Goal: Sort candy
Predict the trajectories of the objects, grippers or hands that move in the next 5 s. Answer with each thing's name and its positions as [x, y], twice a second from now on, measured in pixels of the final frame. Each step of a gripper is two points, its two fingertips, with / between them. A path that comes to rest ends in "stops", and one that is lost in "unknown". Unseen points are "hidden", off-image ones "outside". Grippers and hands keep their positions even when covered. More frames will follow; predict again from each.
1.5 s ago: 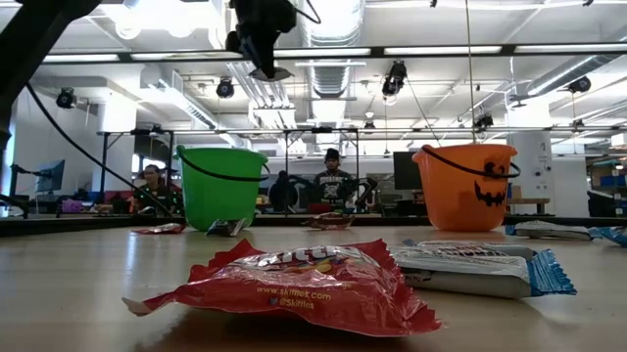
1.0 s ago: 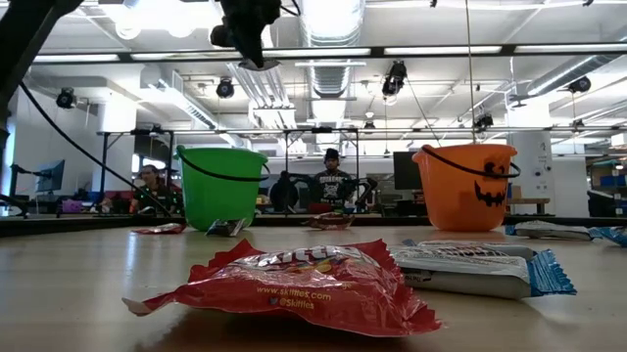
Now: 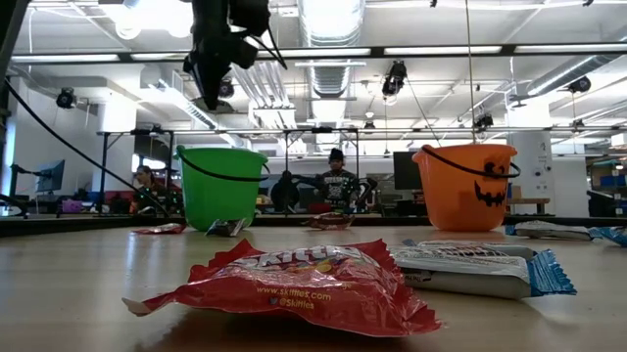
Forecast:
robot's left gripper: [210, 109]/[210, 109] [217, 111]/[217, 111] [218, 112]/[221, 111] [239, 107]/[241, 102] [256, 94]/[256, 86] [259, 86]/[258, 77] [260, 84]/[257, 76] [260, 84]/[256, 76] [259, 84]/[258, 75] [273, 75]/[272, 64] [273, 75]/[274, 63]
robot's right gripper: outside outside outside outside [465, 11]/[473, 19] [486, 59]/[497, 64] [525, 108]/[540, 111] [541, 126]/[556, 128] [554, 141]/[565, 142] [549, 167]/[551, 167] [546, 174]/[545, 179]

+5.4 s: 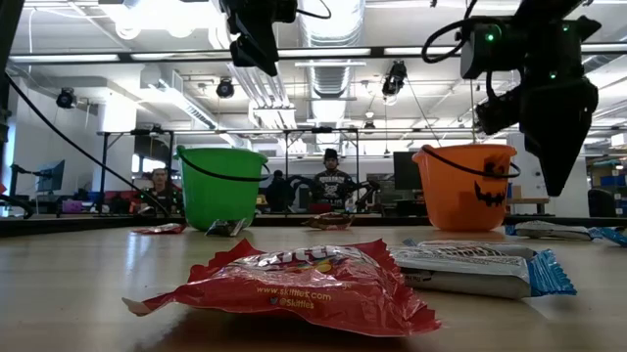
white and blue candy bar: [552, 231] [552, 231] [552, 231] [552, 231] [552, 231] [527, 209] [496, 181] [453, 130] [405, 61] [402, 57] [396, 56]
robot's left gripper: [273, 74]/[275, 62] [273, 74]/[275, 62] [274, 74]/[276, 62] [274, 74]/[276, 62] [274, 74]/[276, 62] [274, 74]/[276, 62] [274, 75]/[276, 64] [290, 69]/[292, 58] [333, 40]/[335, 25] [372, 41]/[374, 23] [379, 42]/[381, 23]
robot's right gripper: [557, 192]/[556, 196] [562, 216]/[562, 218] [562, 225]/[563, 227] [563, 231]/[565, 232] [570, 236]/[573, 238] [572, 236]/[572, 237] [545, 213]/[545, 213] [462, 129]/[462, 129] [415, 64]/[415, 64] stops

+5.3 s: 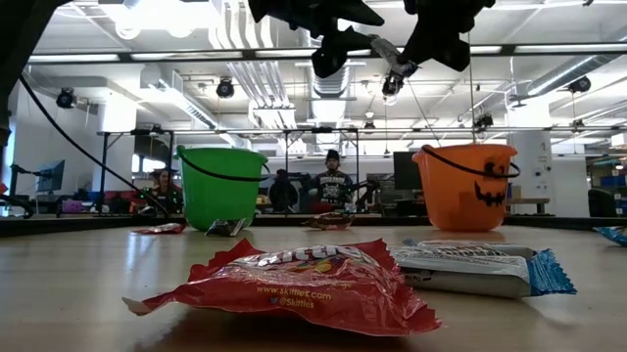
white and blue candy bar: [393, 56] [386, 47] [381, 50] [380, 47] [380, 47] [359, 77] [302, 89] [254, 97] [226, 121] [208, 139] hidden
robot's left gripper: [380, 41]/[382, 23] [377, 45]/[379, 27] [377, 44]/[378, 30] [377, 35]/[377, 33] [377, 35]/[377, 34] [354, 64]/[354, 63] [301, 82]/[301, 81] [250, 87]/[250, 87] [230, 113]/[230, 113] [209, 139]/[209, 137] [253, 121]/[256, 111]
robot's right gripper: [401, 66]/[401, 66] [396, 53]/[396, 54] [390, 58]/[390, 58] [389, 52]/[389, 53] [391, 53]/[391, 53] [390, 47]/[393, 57] [408, 60]/[411, 70] [418, 70]/[421, 79] [418, 71]/[421, 79] [417, 71]/[421, 80] [418, 86]/[424, 97]

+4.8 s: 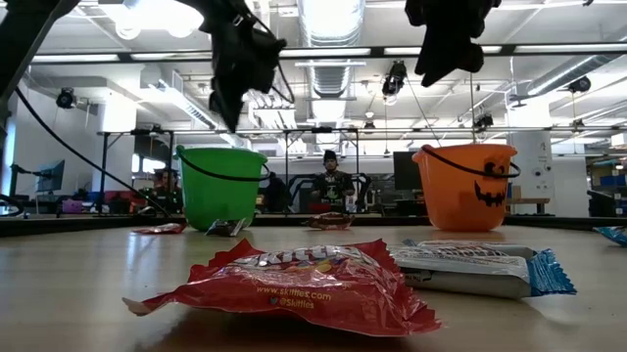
robot's left gripper: [232, 132]/[234, 124] [263, 111]/[264, 100] [274, 68]/[275, 54] [284, 33]/[285, 17] [282, 38]/[285, 22] stops
robot's right gripper: [418, 76]/[423, 86] [420, 102]/[425, 114] [442, 130]/[440, 142] [447, 160]/[442, 170] [463, 171]/[455, 182] [492, 192]/[477, 203] [486, 206]/[472, 215] [504, 241]/[489, 245] [512, 250]/[495, 253] [516, 257]/[504, 259] [527, 256]/[522, 258]

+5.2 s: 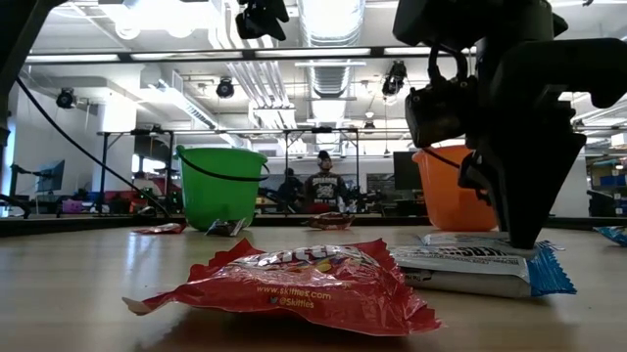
white and blue candy bar: [486, 243] [486, 243] [485, 246] [485, 247] [484, 242] [472, 220] [459, 189] [412, 125] [374, 82] [359, 65] [346, 51]
robot's left gripper: [282, 38]/[285, 23] [282, 38]/[285, 23] [282, 38]/[285, 23] [282, 38]/[285, 23] [282, 38]/[285, 23] [282, 38]/[285, 23] [281, 38]/[284, 23] [286, 26]/[288, 7] [297, 16]/outside [304, 45]/[305, 21] [318, 46]/[319, 21]
robot's right gripper: [525, 254]/[521, 256] [524, 253]/[520, 255] [522, 254]/[517, 256] [526, 253]/[521, 256] [525, 254]/[525, 255] [519, 237]/[519, 237] [505, 203]/[505, 203] [433, 118]/[433, 118] [375, 66]/[375, 66] [364, 56]/[364, 56] [364, 58]/[364, 58]

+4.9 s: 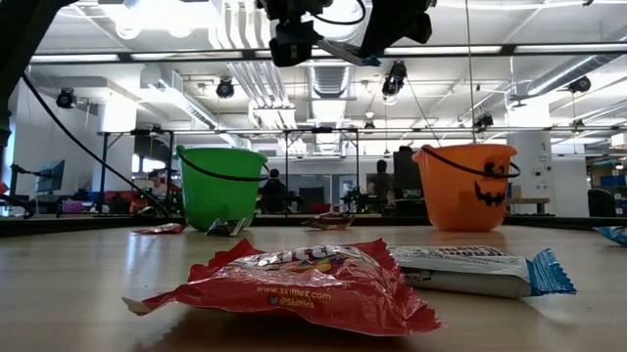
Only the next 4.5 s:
white and blue candy bar: [346, 52] [345, 47] [343, 42] [340, 36] [338, 33] [336, 34] [332, 40] [309, 71] [277, 99] [253, 112]
robot's left gripper: [318, 41]/[318, 15] [317, 49]/[319, 25] [329, 43]/[331, 18] [327, 39]/[328, 12] [326, 45]/[327, 21] [330, 33]/[330, 29] [329, 32]/[329, 31] [308, 65]/[308, 64] [273, 95]/[273, 94] [251, 109]/[251, 108]
robot's right gripper: [364, 59]/[364, 59] [368, 56]/[368, 56] [361, 44]/[361, 44] [360, 43]/[360, 43] [356, 36]/[356, 36] [356, 36]/[356, 36] [355, 34]/[356, 36] [396, 57]/[397, 60] [447, 73]/[445, 74] [445, 71]/[445, 73]

